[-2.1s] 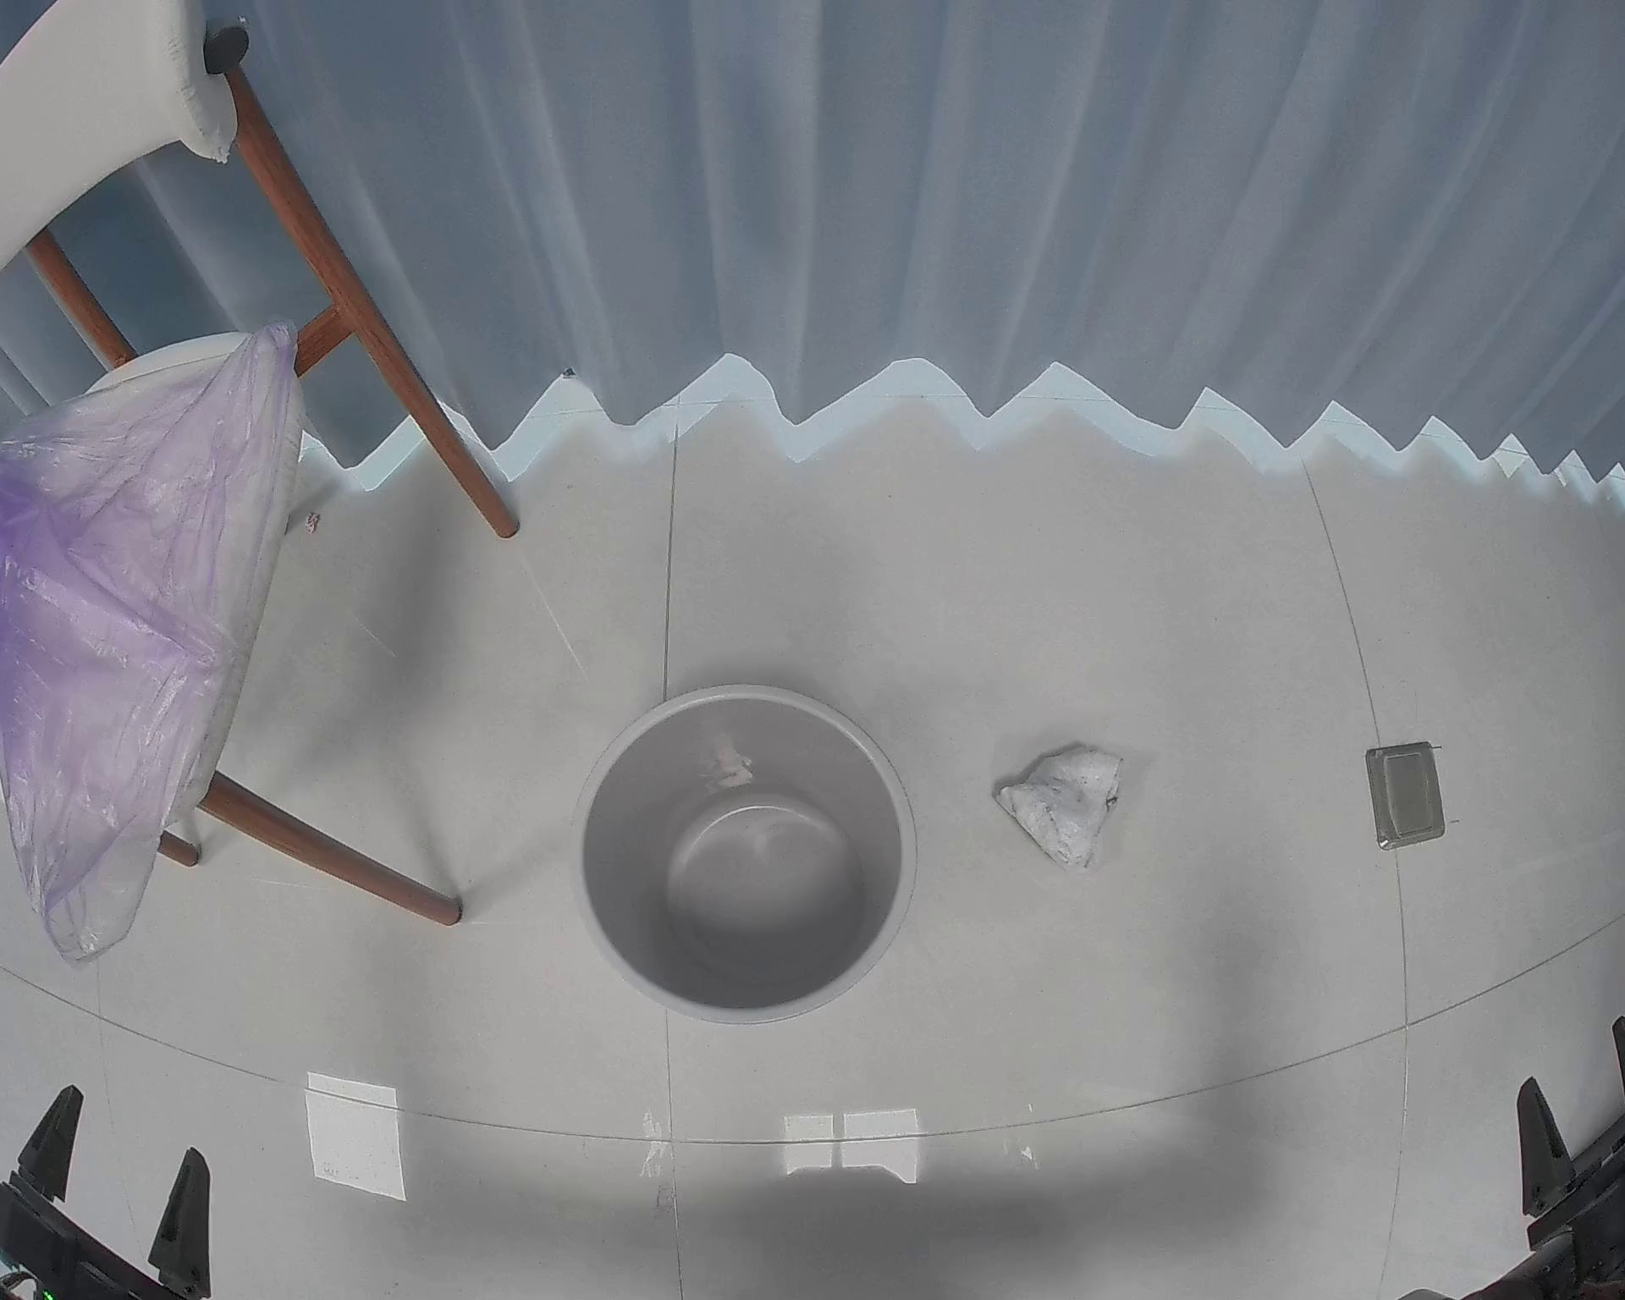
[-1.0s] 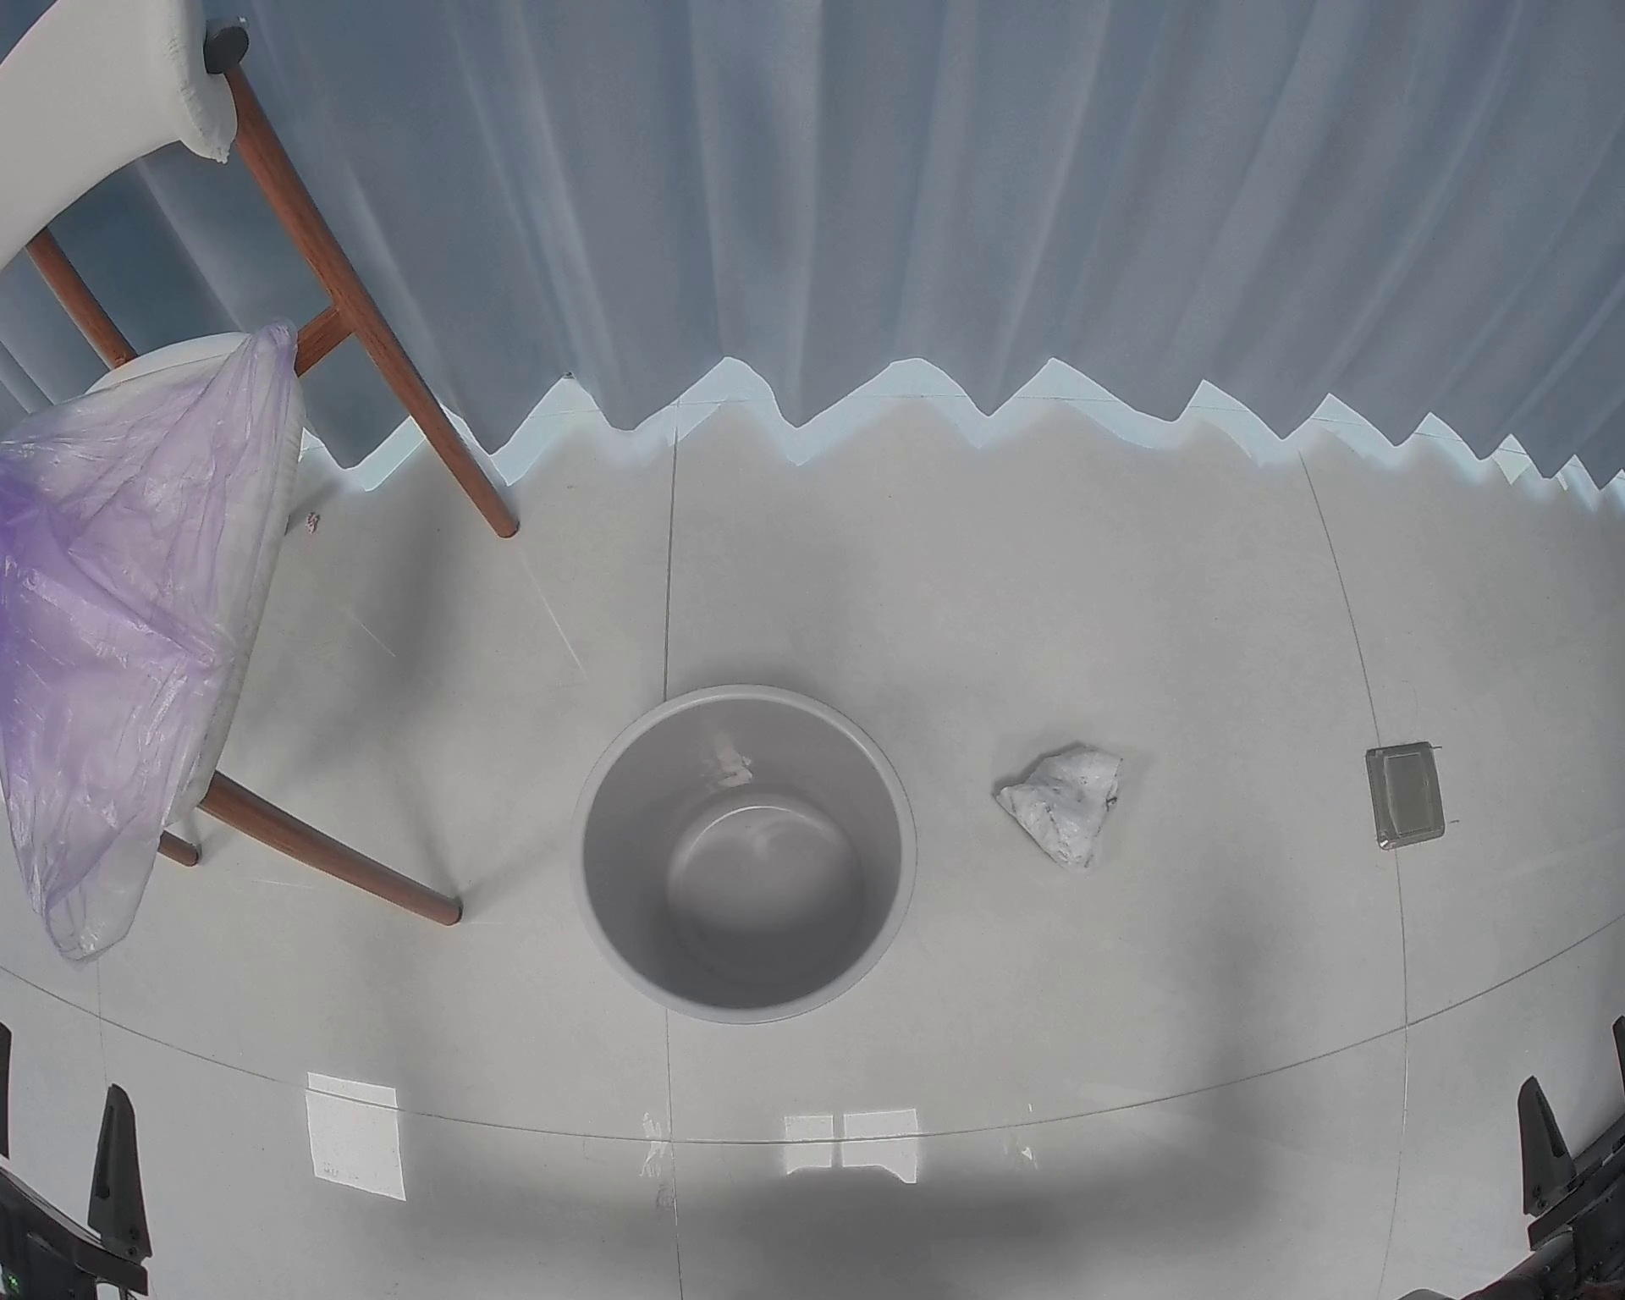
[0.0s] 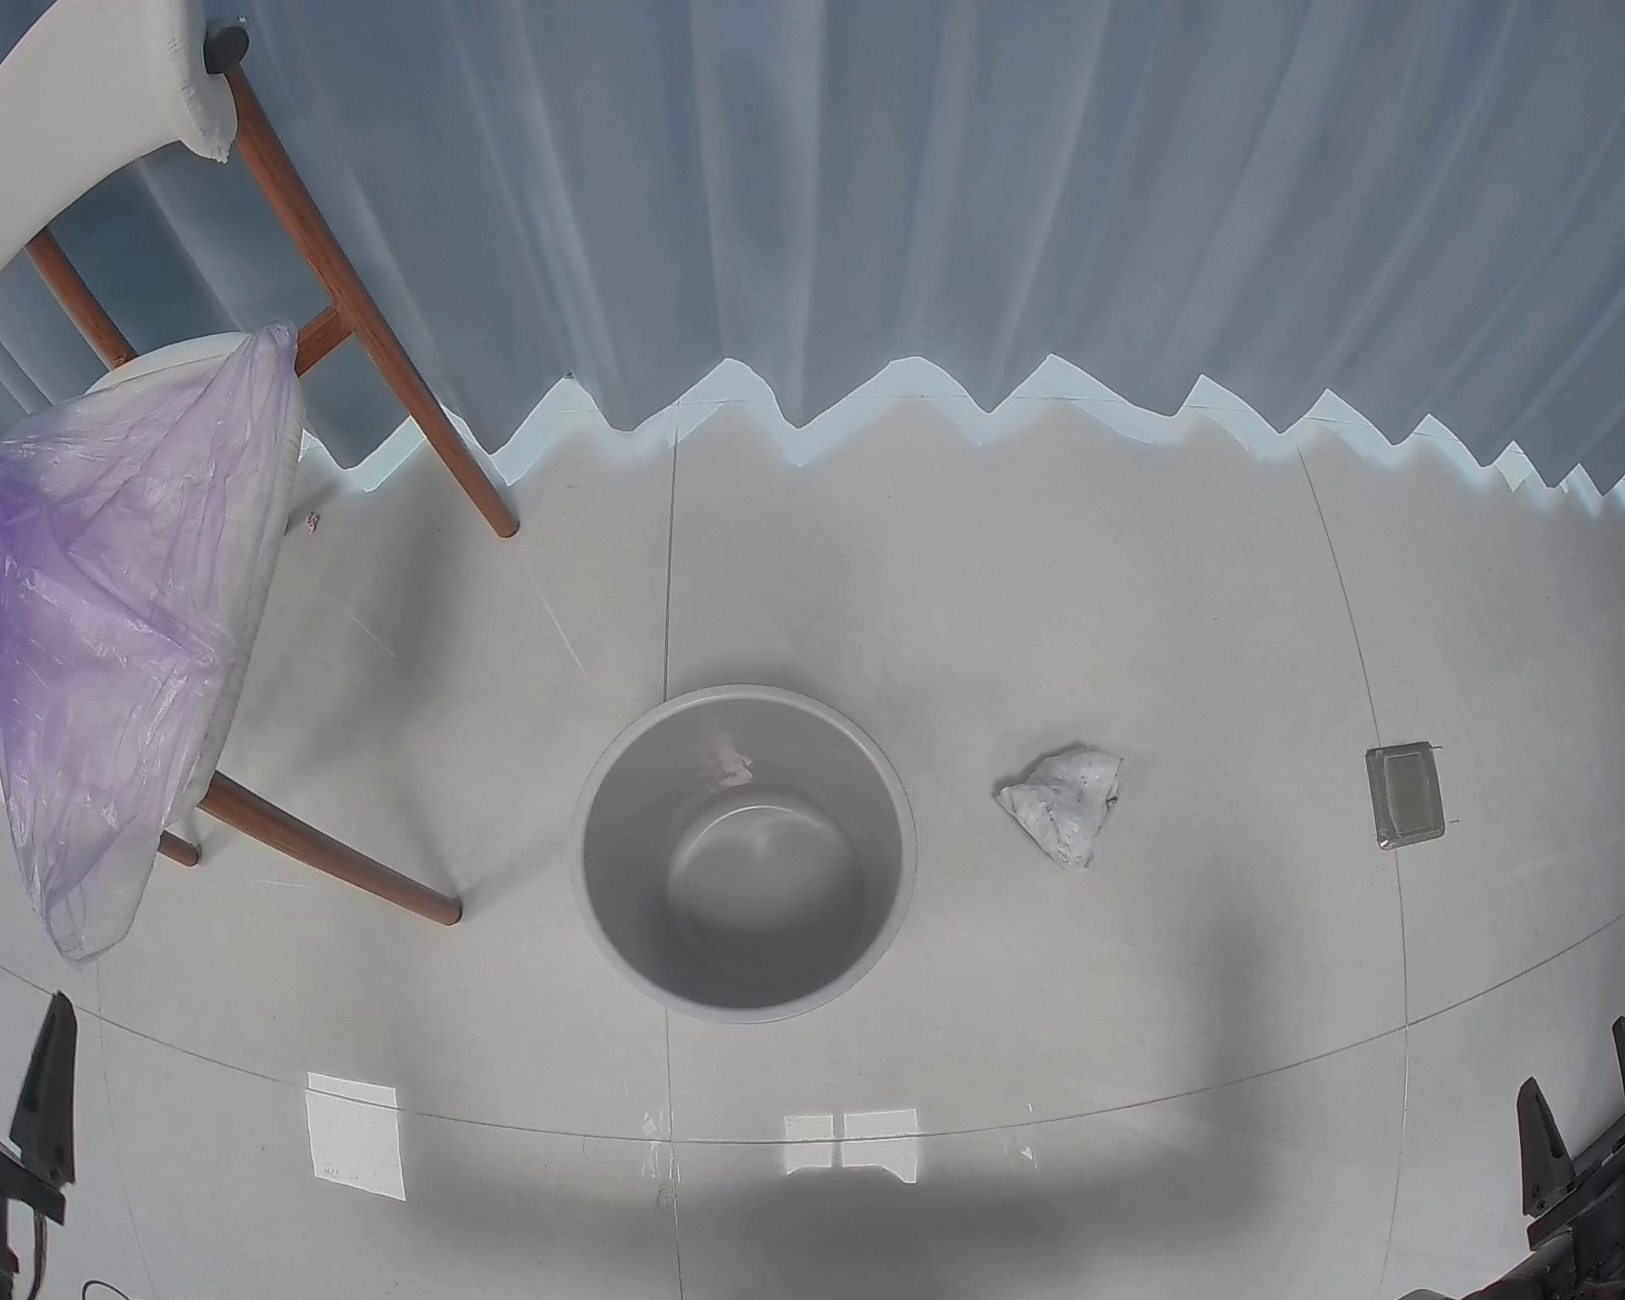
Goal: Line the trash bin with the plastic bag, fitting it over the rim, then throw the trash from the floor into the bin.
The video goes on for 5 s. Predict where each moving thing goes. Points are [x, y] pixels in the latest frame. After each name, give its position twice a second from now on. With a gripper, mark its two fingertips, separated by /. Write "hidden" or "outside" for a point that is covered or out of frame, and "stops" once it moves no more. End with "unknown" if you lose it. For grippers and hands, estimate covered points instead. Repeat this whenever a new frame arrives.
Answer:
robot's left gripper: outside/[61, 1001] outside/[70, 797] [51, 626]/[176, 749] [95, 574]/[218, 691] [145, 558]/[272, 660] [176, 570]/[308, 665] [204, 536]/[339, 607] [203, 558]/[338, 622] [181, 548]/[313, 608] [178, 537]/[302, 593] [219, 573]/[244, 585]

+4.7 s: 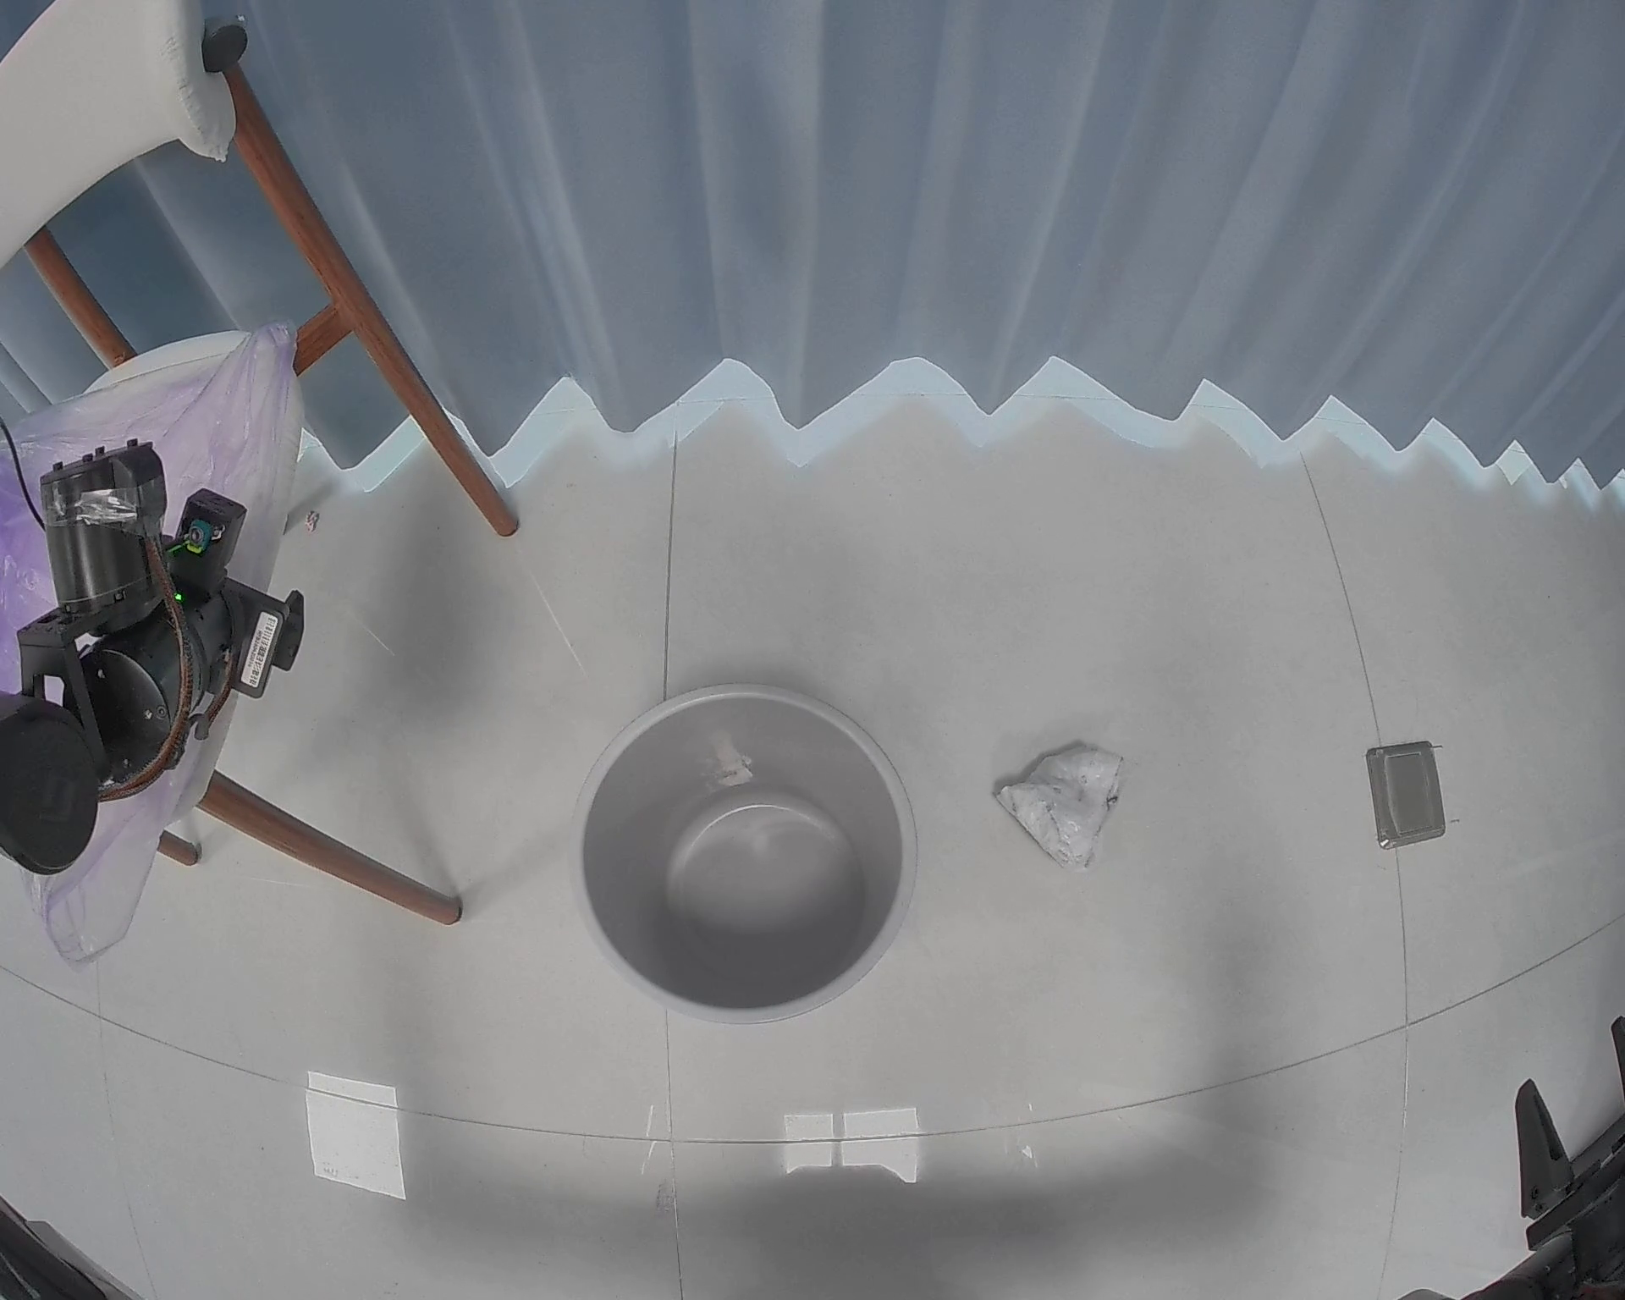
purple plastic bag: [122, 604] [130, 604] [135, 608] [140, 611] [145, 615] [145, 615] [145, 615] [146, 615] [148, 616] [152, 620] [183, 626]
robot's left gripper: [171, 547]/[290, 600] [222, 563]/[243, 572] [282, 551]/[296, 551] [241, 533]/[250, 532] [215, 527]/[343, 534] [231, 519]/[380, 572] [180, 539]/[317, 589] [179, 567]/[277, 605] [225, 570]/[231, 573] [240, 564]/[246, 564] [245, 523]/[249, 518]

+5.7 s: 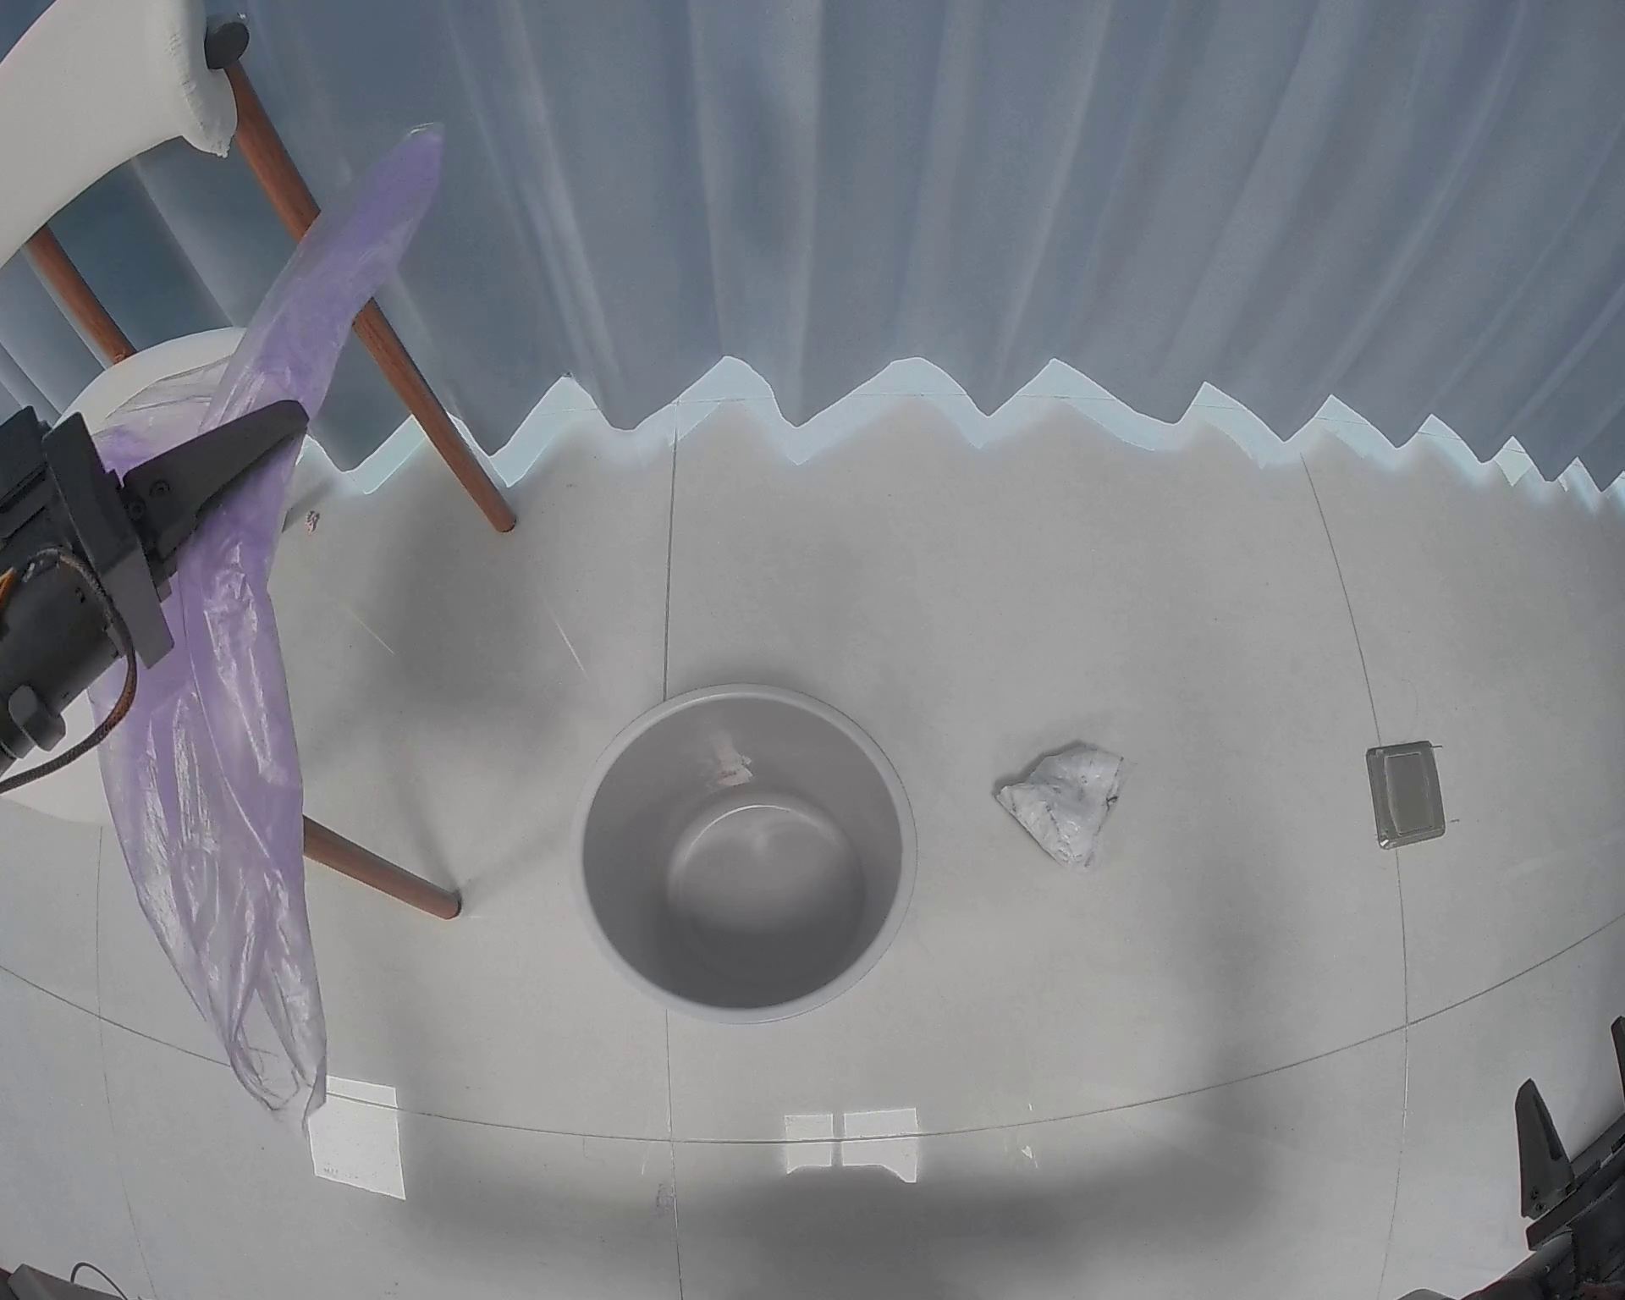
purple plastic bag: [226, 635] [278, 635] [361, 635] [493, 780] [585, 888] [592, 878] [580, 807] [591, 813] [614, 850] [633, 865] [649, 862]
robot's left gripper: [294, 420]/[295, 413] [343, 455]/[342, 449] [414, 595]/[410, 590] [415, 760]/[409, 758] [467, 932]/[467, 934] [435, 852]/[435, 852] [473, 783]/[476, 785] [542, 784]/[546, 787] [558, 830]/[563, 833] [590, 822]/[596, 825] [649, 789]/[655, 791]

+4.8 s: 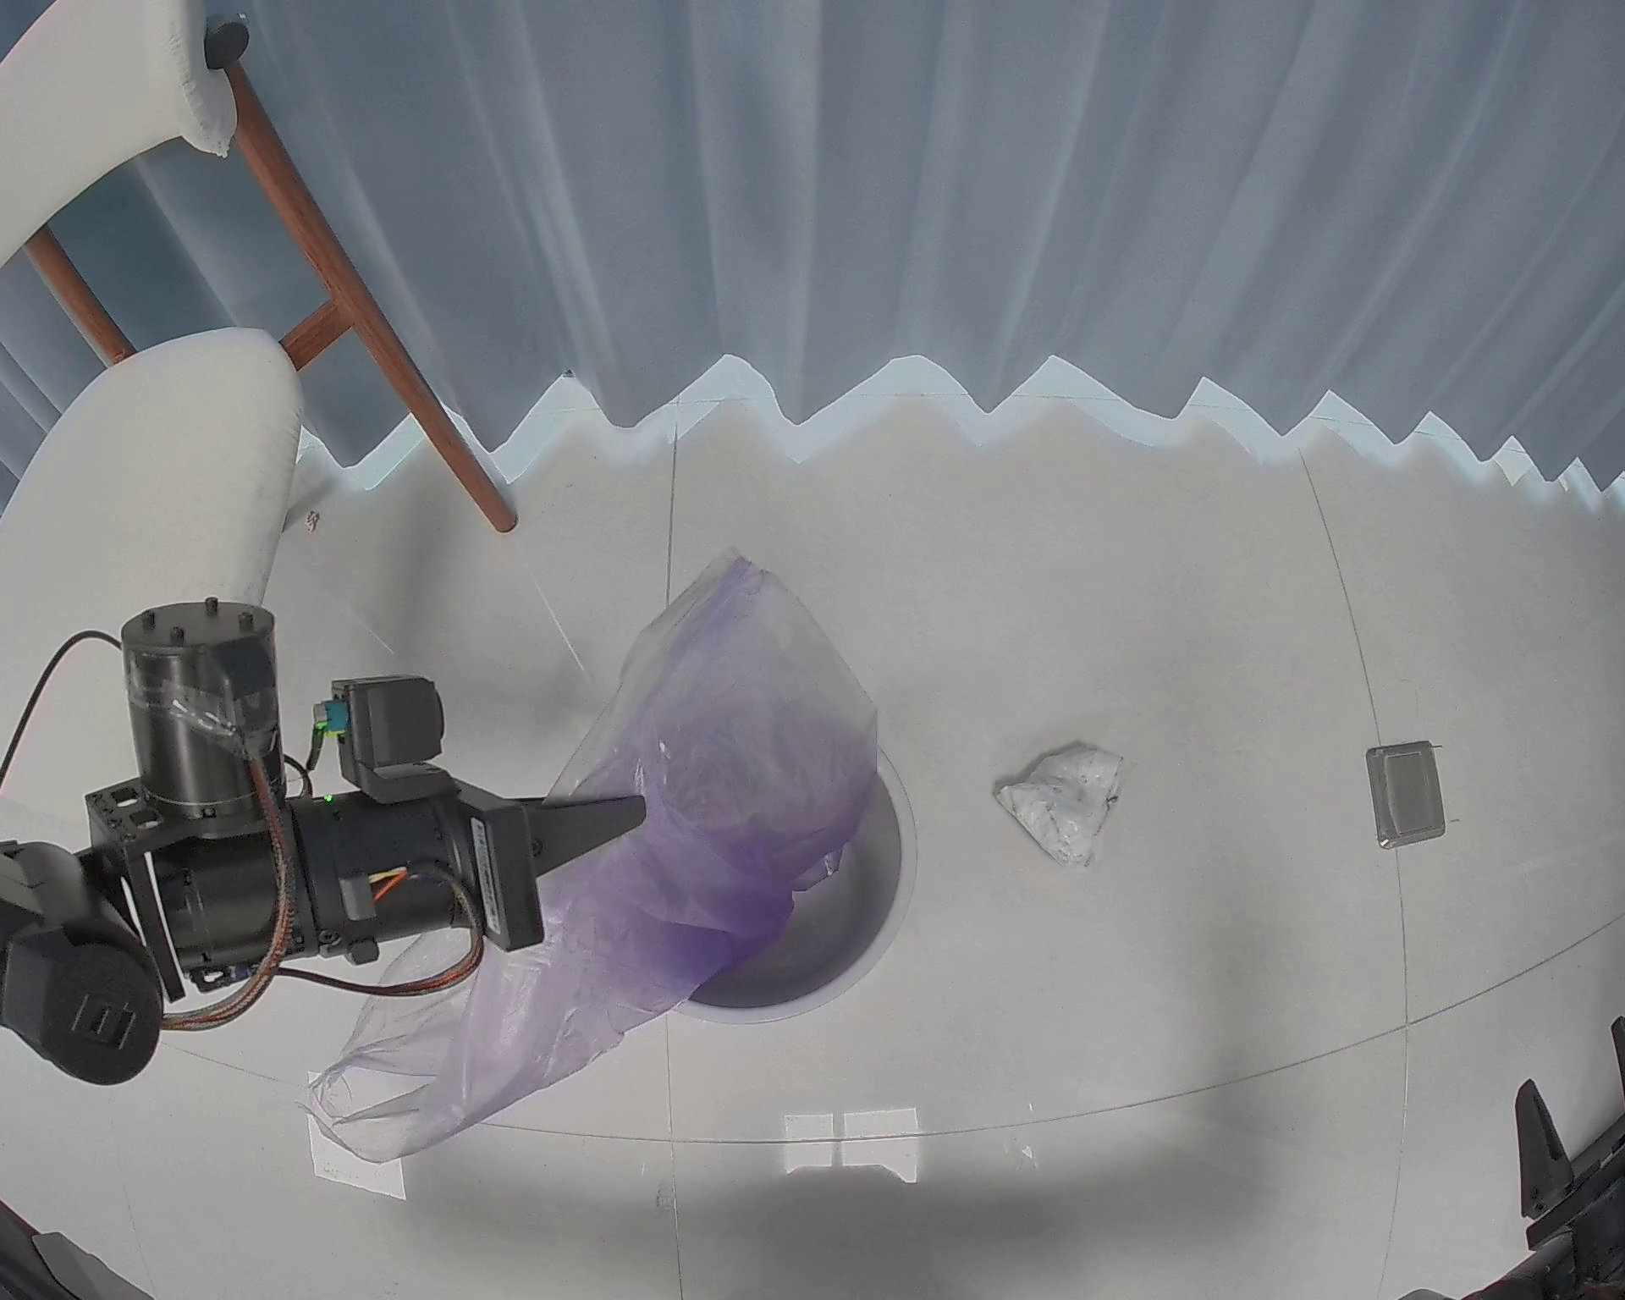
purple plastic bag: [642, 871] [660, 848] [650, 820] [647, 846] [660, 858] [662, 861] [664, 864] [665, 868] [656, 916] [673, 955] [681, 967]
robot's left gripper: [631, 806]/[637, 808] [683, 740]/[690, 740] [691, 740]/[698, 739] [685, 773]/[691, 774] [668, 814]/[675, 816] [670, 819]/[676, 821] [674, 820]/[680, 824] [671, 833]/[678, 837] [658, 900]/[664, 906] [737, 1022]/[742, 1030] [755, 1045]/[760, 1054]
robot's right gripper: [1530, 1087]/[1616, 1031] [1530, 1087]/[1616, 1031] [1530, 1087]/[1616, 1031] [1530, 1088]/[1616, 1031] [1527, 1090]/[1614, 1030] [1569, 1051]/outside outside/[1607, 969] [1555, 920]/[1527, 946] [1449, 917]/[1448, 933] [1297, 979]/[1322, 975] [1139, 911]/[1215, 915]

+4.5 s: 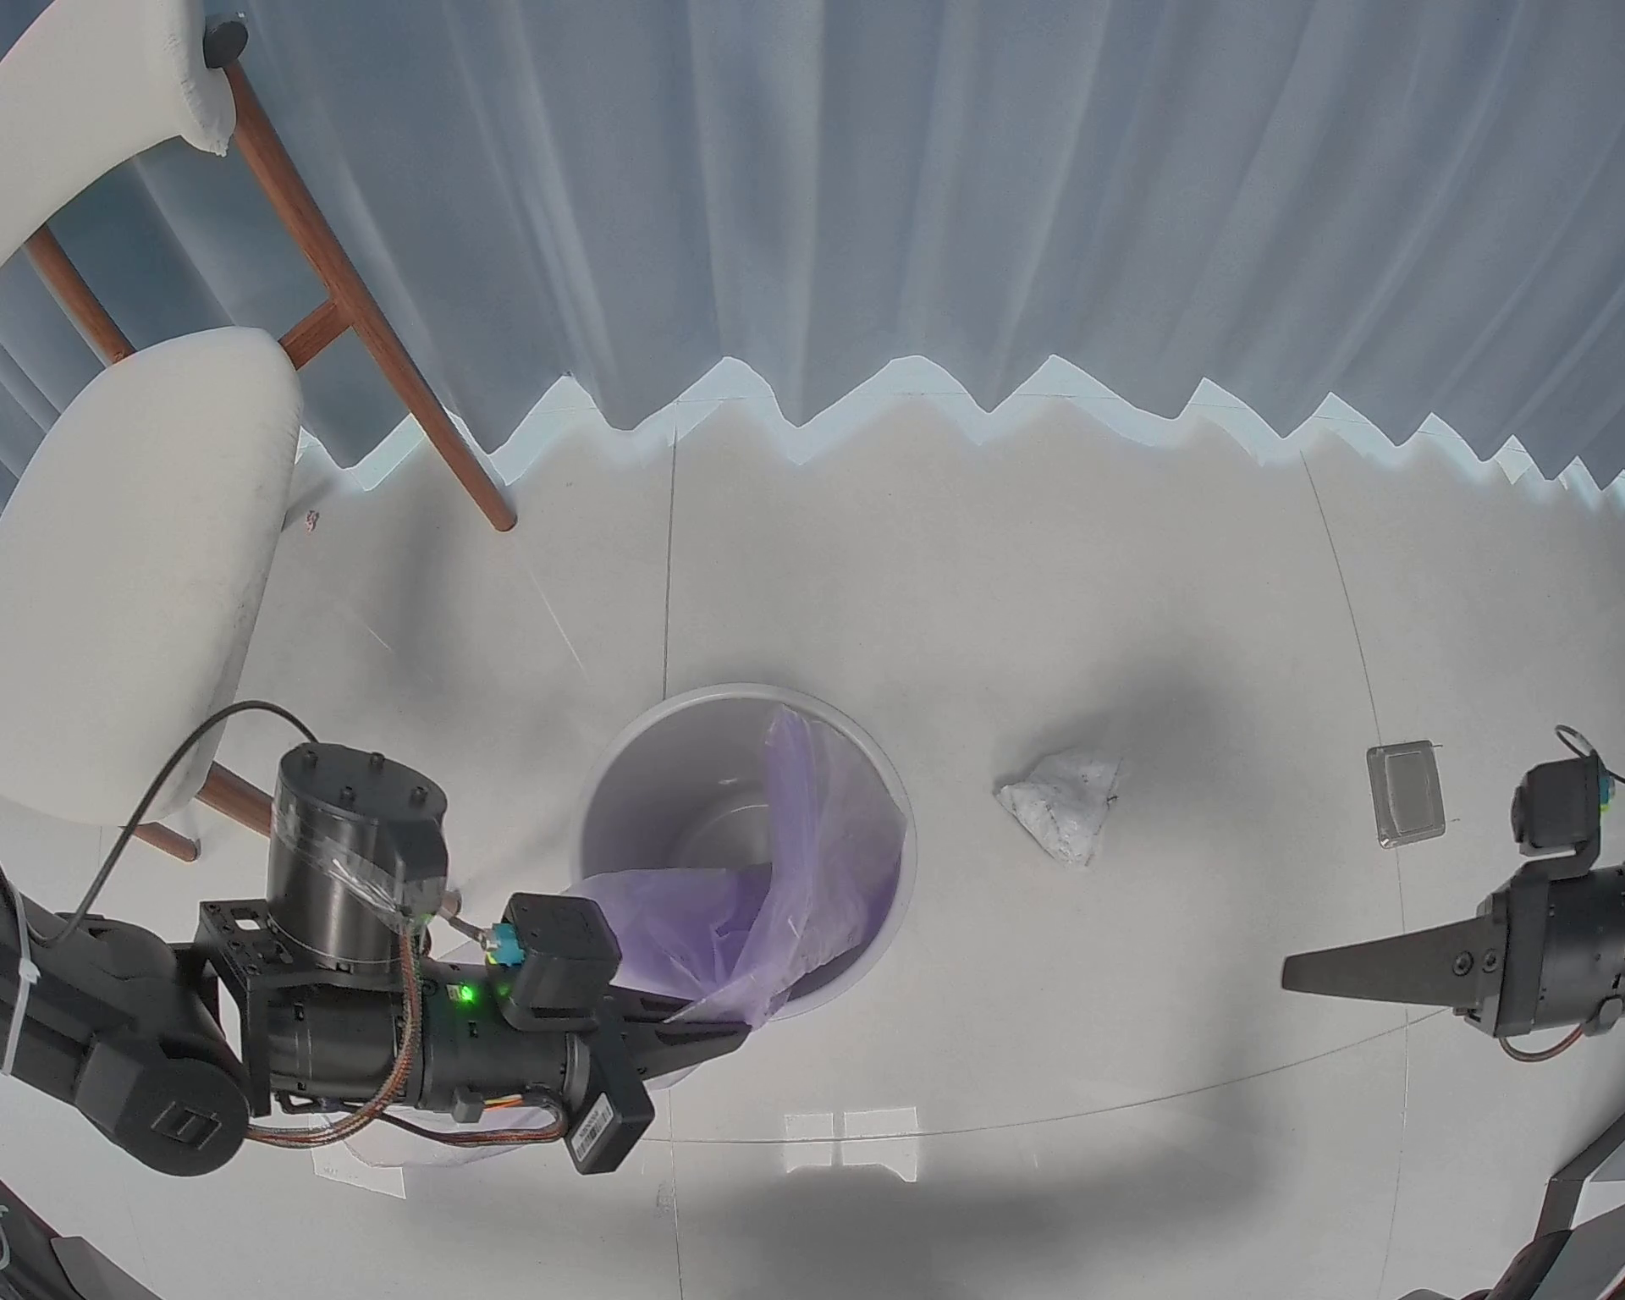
purple plastic bag: [673, 955] [681, 967] [675, 967] [673, 967] [673, 967] [673, 967] [675, 974] [679, 981] [686, 983] [686, 983] [679, 998]
robot's left gripper: [737, 1022]/[742, 1030] [755, 1045]/[760, 1054] [744, 1062]/[748, 1071] [738, 1068]/[742, 1077] [737, 1073]/[741, 1081] [739, 1071]/[743, 1080] [757, 1088]/[761, 1096] [755, 1093]/[759, 1102] [754, 1089]/[759, 1097] [754, 1083]/[758, 1091] [747, 1094]/[751, 1102]
robot's right gripper: [1297, 979]/[1322, 975] [1139, 911]/[1215, 915] [1065, 896]/[1169, 886] [1000, 903]/[1121, 884] [945, 876]/[1080, 846] [830, 817]/[980, 789] [754, 895]/[911, 849] [836, 914]/[984, 870] [883, 882]/[1024, 849] [873, 888]/[1012, 856] [919, 880]/[949, 873]

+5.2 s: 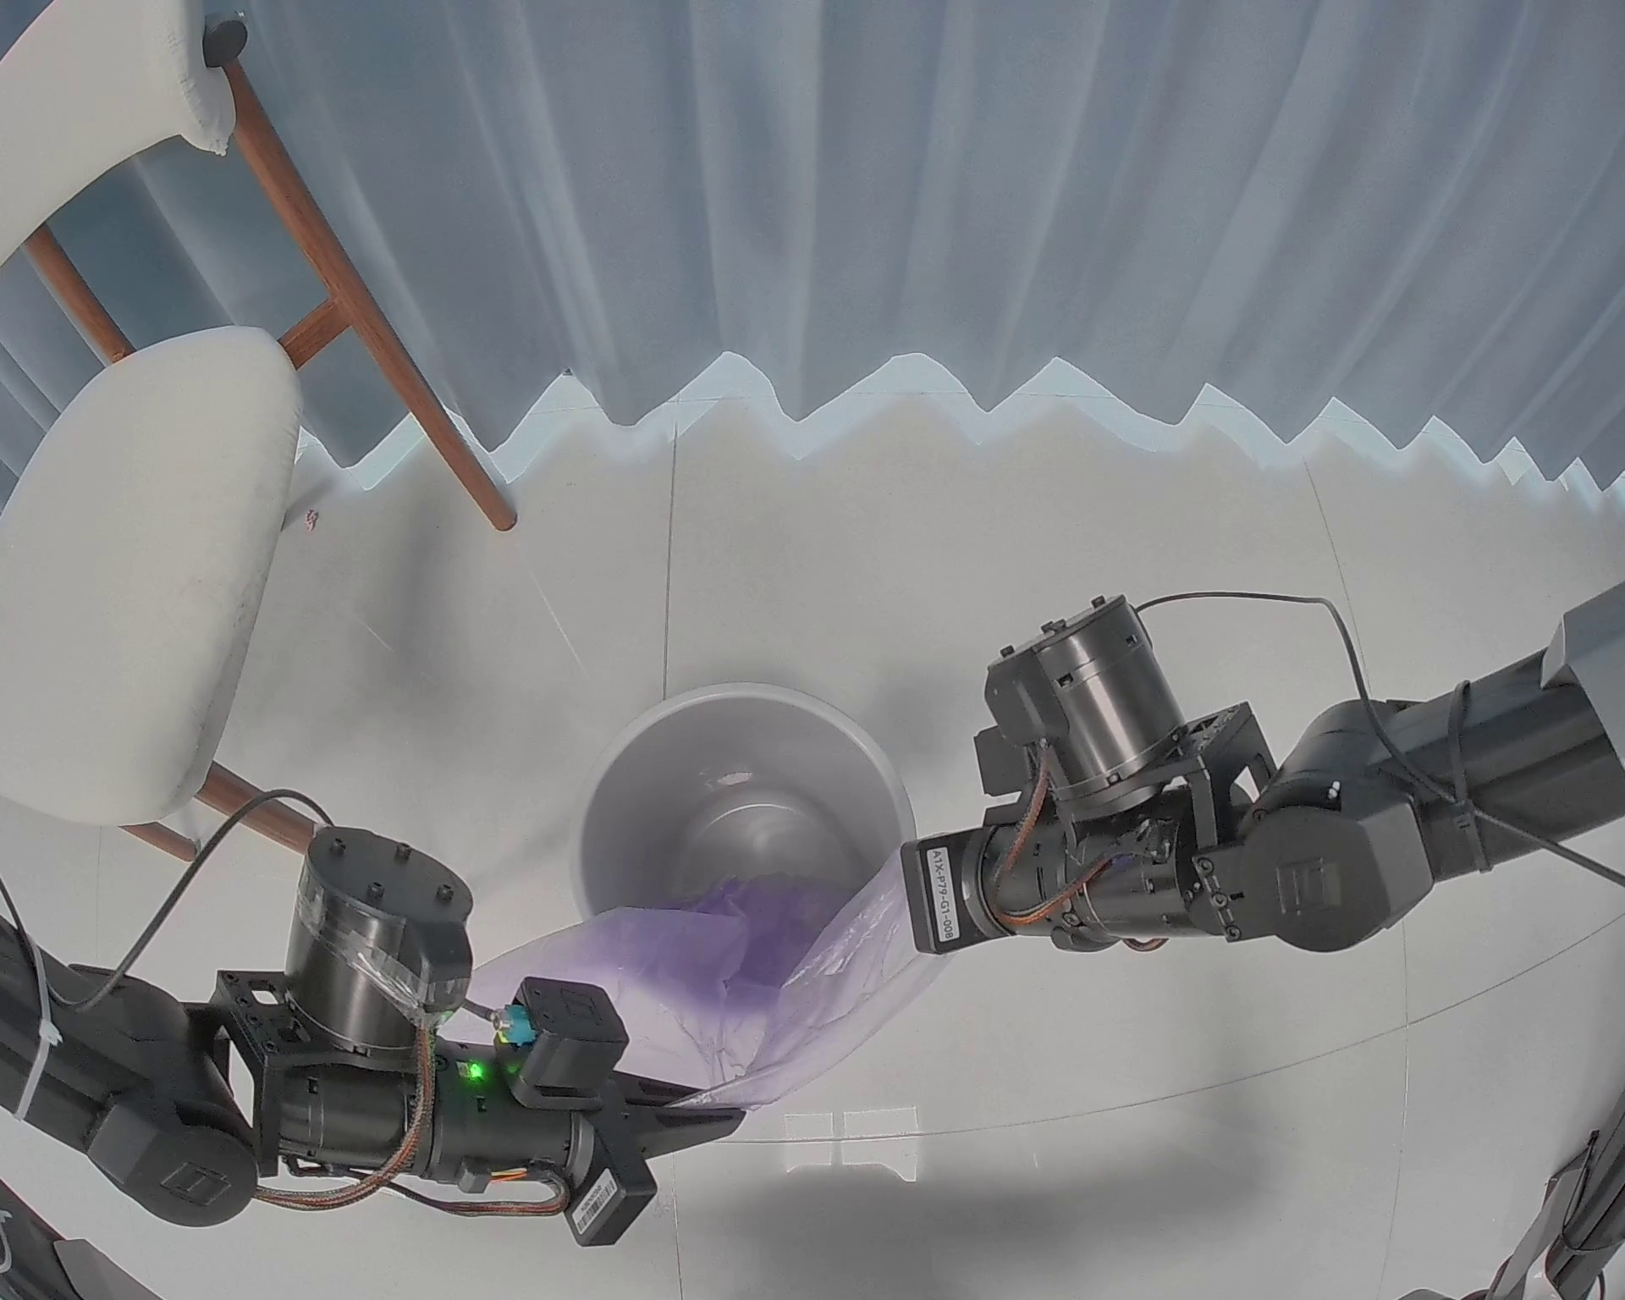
purple plastic bag: [675, 1008] [673, 1016] [668, 1022] [664, 1016] [665, 1013] [675, 1000] [678, 993] [675, 972] [663, 995] [698, 998] [702, 1000]
robot's left gripper: [734, 1109]/[739, 1117] [723, 1097]/[731, 1108] [619, 965]/[737, 1079] [474, 991]/[591, 1092] [404, 964]/[516, 1067] [408, 994]/[511, 1105] [414, 965]/[518, 1062] [470, 1008]/[476, 1014] [462, 979]/[468, 983] [479, 958]/[485, 961] [495, 941]/[499, 942]
robot's right gripper: [921, 883]/[929, 881] [921, 889]/[930, 887] [930, 910]/[938, 908] [944, 905]/[953, 903] [946, 901]/[954, 900] [952, 863]/[961, 863] [968, 851]/[977, 850] [977, 855]/[985, 855] [959, 839]/[967, 839] [996, 842]/[1003, 842] [987, 855]/[994, 855]

